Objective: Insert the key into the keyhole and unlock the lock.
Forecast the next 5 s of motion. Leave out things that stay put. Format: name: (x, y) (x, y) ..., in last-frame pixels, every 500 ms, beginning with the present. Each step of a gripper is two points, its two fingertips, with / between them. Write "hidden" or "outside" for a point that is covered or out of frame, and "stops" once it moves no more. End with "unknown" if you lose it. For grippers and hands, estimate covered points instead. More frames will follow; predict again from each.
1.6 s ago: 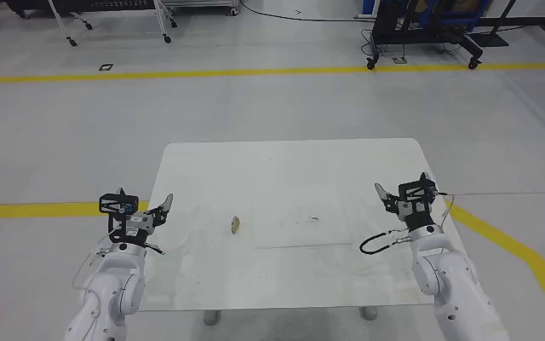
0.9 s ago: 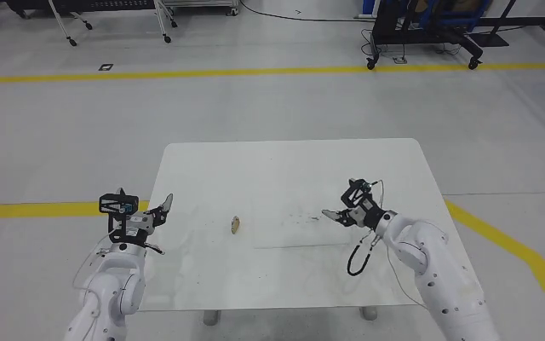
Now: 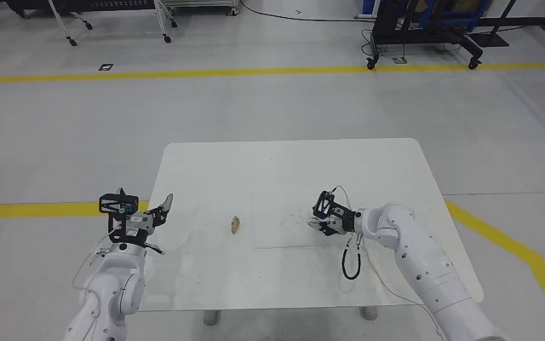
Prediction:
small silver key: (314, 218) hidden hidden hidden hidden hidden hidden hidden hidden (317, 201) (314, 194)
robot's left gripper: (122, 190)/(177, 196) (122, 190)/(177, 196) (122, 190)/(177, 196) (122, 190)/(177, 196) (205, 179)/(245, 210) (267, 190)/(293, 229) (269, 188)/(292, 225) (270, 187)/(294, 224) (271, 188)/(295, 224) (263, 165)/(293, 201) (227, 168)/(266, 199)
robot's right gripper: (308, 227)/(315, 209) (312, 213)/(312, 212) (311, 210)/(311, 210) (311, 210)/(311, 210) (311, 210)/(311, 210) (311, 210)/(311, 210) (311, 210)/(311, 210) (310, 208)/(310, 207) (315, 200)/(316, 199) (316, 202)/(316, 201) (316, 178)/(316, 178)

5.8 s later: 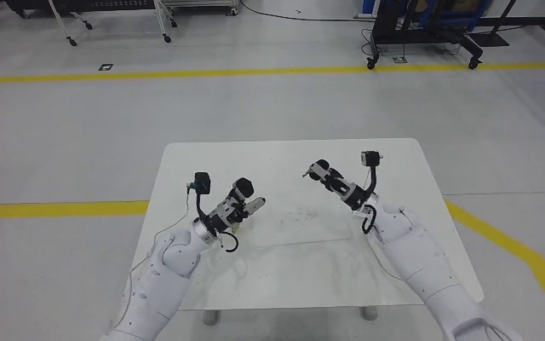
small silver key: (307, 173) (297, 179) (286, 184) (277, 188) (277, 188) (277, 189) (272, 184) (271, 186) (279, 201) (287, 215) (288, 217)
robot's left gripper: (250, 182)/(263, 203) (266, 187)/(270, 199) (272, 190)/(277, 199) (273, 189)/(275, 192) (273, 190)/(275, 192) (276, 192)/(276, 193) (269, 188)/(270, 189) (265, 185)/(265, 185) (275, 199)/(275, 199) (283, 217)/(283, 218) (284, 221)/(284, 222)
robot's right gripper: (312, 164)/(312, 164) (293, 170)/(293, 170) (282, 177)/(282, 177) (279, 179)/(279, 179) (278, 180)/(278, 180) (278, 180)/(278, 180) (296, 178)/(292, 176) (303, 181)/(297, 177) (297, 206)/(304, 184) (294, 222)/(297, 198) (289, 221)/(290, 209)

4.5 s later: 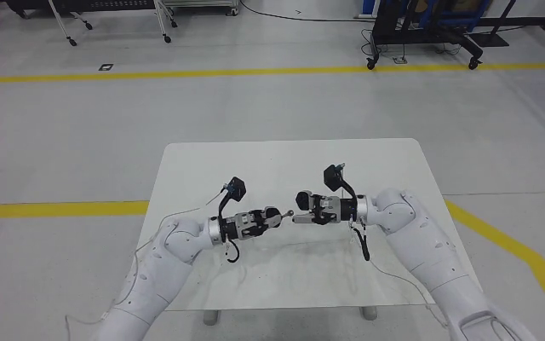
small silver key: (287, 215) (288, 217) (293, 214) (299, 207) (306, 201) (308, 199) (308, 199) (308, 199) (308, 199) (307, 195) (307, 186)
brass padlock: hidden hidden hidden (235, 225) (235, 225) (235, 225) (235, 224) (236, 224) (236, 215) (247, 207) (256, 199)
robot's left gripper: (283, 217)/(283, 218) (284, 221)/(284, 222) (283, 219)/(284, 220) (270, 196)/(276, 208) (231, 187)/(259, 222) (225, 207)/(248, 237) (231, 215)/(244, 230) (239, 220)/(239, 220) (237, 205)/(237, 205) (250, 207)/(250, 207) (258, 189)/(258, 189)
robot's right gripper: (294, 222)/(297, 198) (289, 221)/(290, 209) (288, 218)/(288, 218) (295, 209)/(295, 209) (309, 199)/(309, 199) (309, 199)/(309, 199) (309, 199)/(309, 199) (309, 199)/(309, 199) (309, 199)/(309, 199) (307, 198)/(307, 198) (309, 180)/(309, 180)

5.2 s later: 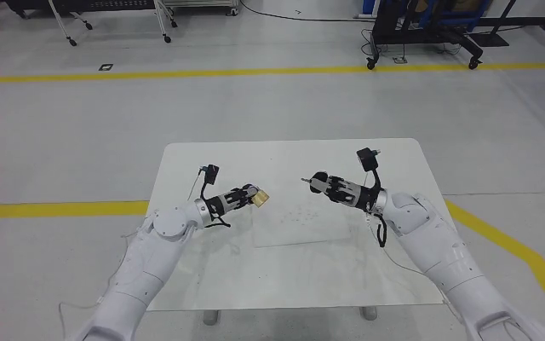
small silver key: (308, 181) (290, 173) (279, 168) (271, 174) (261, 184) (260, 183) (258, 180) stops
brass padlock: (258, 196) (246, 186) (242, 180) (243, 179) (247, 178) (247, 176) (245, 174) (243, 172) (244, 172) stops
robot's left gripper: (258, 189)/(258, 189) (251, 176)/(251, 176) (249, 172)/(248, 172) (248, 168)/(248, 168) (252, 171)/(252, 171) (251, 169)/(251, 169) (248, 167)/(248, 167) (244, 164)/(244, 164) (246, 165)/(246, 165) stops
robot's right gripper: (309, 180)/(309, 180) (288, 174)/(288, 174) (279, 167)/(279, 166) (268, 174)/(268, 174) (261, 183)/(261, 183) (260, 182)/(260, 182) (258, 177)/(258, 178) (255, 177)/(256, 178) (256, 176)/(257, 176) (252, 180)/(252, 181) (248, 176)/(259, 180)

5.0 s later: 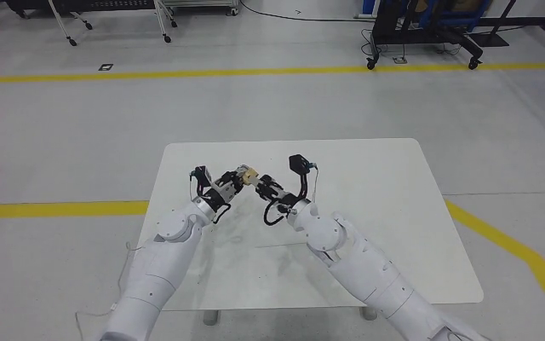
robot's left gripper: (249, 167)/(249, 166) (245, 167)/(245, 167) (241, 166)/(241, 166) (249, 173)/(249, 173) (251, 174)/(251, 173) (244, 165)/(243, 165) (241, 162)/(240, 161) (244, 164)/(243, 164) (245, 165)/(244, 164) (239, 160)/(239, 160) (238, 159)/(238, 159)
robot's right gripper: (248, 176)/(259, 180) (246, 174)/(266, 187) (248, 175)/(261, 189) (242, 187)/(242, 187) (244, 182)/(244, 182) (250, 178)/(250, 178) (247, 179)/(248, 185) (247, 178)/(248, 183) (249, 178)/(249, 178) (249, 173)/(248, 173) (248, 173)/(248, 173)

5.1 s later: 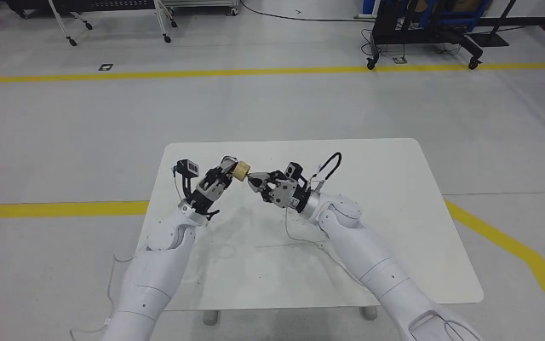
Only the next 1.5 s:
small silver key: (247, 175) (229, 184) (250, 204) (275, 220)
brass padlock: (238, 169) (227, 173) (252, 193) (274, 210)
robot's left gripper: (235, 157)/(235, 157) (230, 154)/(230, 154) (258, 178)/(258, 178) (271, 209)/(278, 205)
robot's right gripper: (249, 172)/(249, 173) (257, 157)/(245, 188) (322, 137)/(309, 160) (324, 136)/(310, 160)

